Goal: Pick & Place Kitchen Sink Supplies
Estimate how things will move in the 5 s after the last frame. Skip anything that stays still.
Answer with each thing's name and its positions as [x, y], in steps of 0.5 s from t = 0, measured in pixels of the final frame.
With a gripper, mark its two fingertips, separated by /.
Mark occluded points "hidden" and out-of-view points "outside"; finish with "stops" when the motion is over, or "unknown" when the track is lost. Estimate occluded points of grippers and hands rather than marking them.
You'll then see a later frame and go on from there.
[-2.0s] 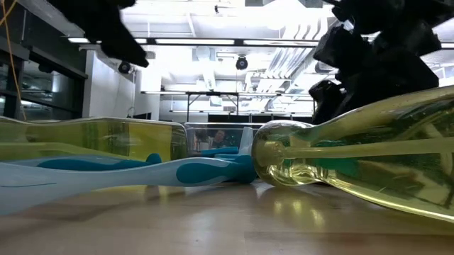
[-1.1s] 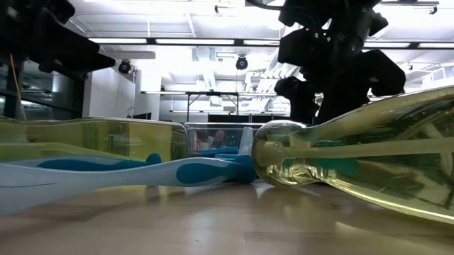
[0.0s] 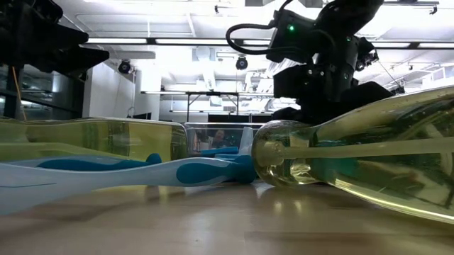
blue sponge: hidden hidden hidden [242, 76] [234, 82] [228, 104] [230, 116] [231, 131] [233, 144] stops
robot's left gripper: [108, 59]/[88, 45] [108, 61]/[89, 46] [113, 65]/[100, 51] [116, 69]/[109, 58] [116, 70]/[112, 62] stops
robot's right gripper: [317, 177]/[308, 176] [329, 165]/[328, 164] [271, 105]/[271, 105] [252, 80]/[252, 80] [243, 90]/[243, 90] [240, 108]/[240, 108] [247, 123]/[247, 123] [244, 125]/[246, 125] [239, 118]/[245, 119] [238, 83]/[245, 88] [273, 52]/[279, 66]

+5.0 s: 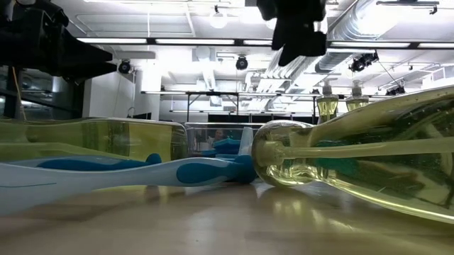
yellow soap pump bottle: [367, 153] [367, 153] [367, 153] [362, 152] [365, 152] [362, 152] [361, 148] [311, 77] [317, 41] [327, 35] [335, 46]
white and blue dish brush: [117, 180] [117, 180] [116, 180] [111, 179] [112, 179] [109, 179] stops
robot's left gripper: [116, 71]/[112, 62] [117, 83]/[112, 75] [116, 101]/[110, 95] [116, 102]/[110, 96] [116, 102]/[110, 96] [115, 102]/[110, 96] [115, 102]/[110, 96] [115, 102]/[110, 96] [115, 102]/[110, 95] [115, 102]/[109, 95] [110, 102]/[96, 93]
robot's right gripper: [273, 52]/[279, 66] [287, 44]/[303, 77] [319, 89]/[347, 121] [299, 114]/[330, 146] [307, 183]/[334, 200] [310, 192]/[330, 203] [311, 179]/[322, 184] [258, 60]/[271, 65] [286, 21]/[298, 18] [299, 23]/[310, 19] [295, 23]/[307, 18]

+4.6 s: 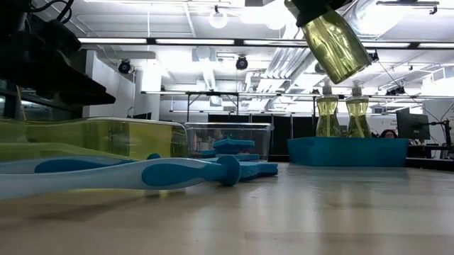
yellow soap pump bottle: [328, 34] [337, 49] [345, 64] [346, 79] [347, 94] [340, 100] [341, 106] [359, 114] [367, 120] [367, 123] [369, 124]
robot's left gripper: [114, 102]/[105, 94] [110, 102]/[95, 93] stops
robot's right gripper: [299, 24]/[310, 19] [294, 21]/[305, 17] [319, 46]/[331, 44] [343, 66]/[356, 64] [335, 78]/[348, 75] [310, 82]/[322, 80] [324, 89]/[337, 87] [349, 101]/[362, 99] [361, 108]/[374, 106] [358, 113]/[371, 111] [356, 114]/[372, 111]

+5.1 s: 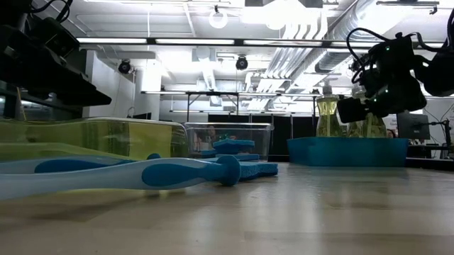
robot's right gripper: [357, 114]/[375, 111] [360, 113]/[386, 108] [362, 113]/[389, 105] [358, 108]/[386, 100] [342, 106]/[367, 98] [306, 117]/[308, 114] [317, 132]/[314, 133] [280, 117]/[283, 124] [238, 112]/[249, 120] [251, 146]/[256, 152] [282, 167]/[272, 158]

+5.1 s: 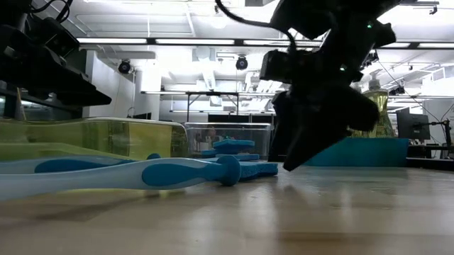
blue sponge: [243, 170] [243, 170] [243, 170] [240, 169] [236, 168] [232, 146] [227, 125] [223, 107] [220, 101] [224, 98] [234, 109]
blue sponge: [228, 158] [228, 158] [228, 158] [228, 158] [228, 158] [221, 160] [215, 162] stops
robot's right gripper: [285, 168]/[271, 157] [286, 178]/[264, 157] [278, 182]/[257, 161] [270, 175]/[262, 164] [269, 171]/[266, 168] [269, 169]/[269, 169] [251, 123]/[251, 123] [239, 106]/[239, 106] [233, 104]/[233, 104] [235, 99]/[235, 99] [250, 112]/[250, 112]

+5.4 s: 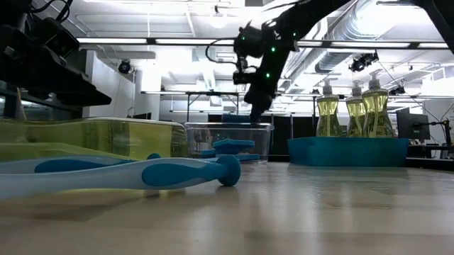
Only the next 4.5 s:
blue sponge: [240, 120] [240, 128] [240, 142] [241, 147] stops
blue sponge: [215, 162] [215, 162] [215, 162] [215, 162] [215, 162] [215, 162] [215, 162] [215, 162] [214, 159] [210, 132]
robot's right gripper: [253, 121]/[253, 121] [252, 129]/[252, 129] [252, 129]/[254, 127] [249, 121]/[250, 118] [244, 120]/[241, 116] [243, 133]/[235, 130] [235, 155]/[228, 151] [232, 167]/[226, 163] [231, 166]/[231, 165] [234, 149]/[234, 149]

